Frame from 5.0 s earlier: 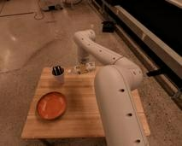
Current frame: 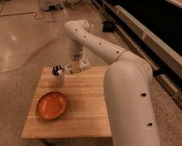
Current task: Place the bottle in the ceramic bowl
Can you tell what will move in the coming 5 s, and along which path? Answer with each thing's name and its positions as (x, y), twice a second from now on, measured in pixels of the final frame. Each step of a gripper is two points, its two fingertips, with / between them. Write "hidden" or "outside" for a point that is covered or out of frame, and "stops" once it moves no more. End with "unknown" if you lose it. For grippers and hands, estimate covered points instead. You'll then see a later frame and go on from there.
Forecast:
white-capped plastic bottle: (75, 68) (75, 68) (74, 69) (73, 69) (72, 70) (71, 70) (70, 71) (69, 71) (69, 72) (68, 72) (67, 73)
robot's right gripper: (74, 68)/(76, 74) (74, 71)/(76, 77) (71, 71)/(74, 76) (69, 70)/(72, 76) (67, 72)/(70, 77) (68, 73)/(71, 79) (67, 74)/(70, 80) (67, 72)/(70, 78) (67, 72)/(70, 78) (67, 73)/(70, 78) (66, 76)/(70, 81)

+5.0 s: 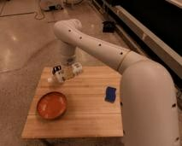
white-capped plastic bottle: (67, 73) (66, 75) (65, 77) (64, 80) (63, 82) (62, 84) (61, 86) (60, 88) (59, 90) (58, 93) (57, 95)
robot's right gripper: (66, 76)/(70, 81) (65, 77)/(68, 83) (68, 77)/(72, 83) (66, 81)/(70, 86) (66, 84)/(70, 89) (63, 86)/(67, 92) (62, 89)/(66, 95) (56, 90)/(61, 96) (59, 94)/(64, 100) (54, 95)/(59, 101) (53, 98)/(58, 103)

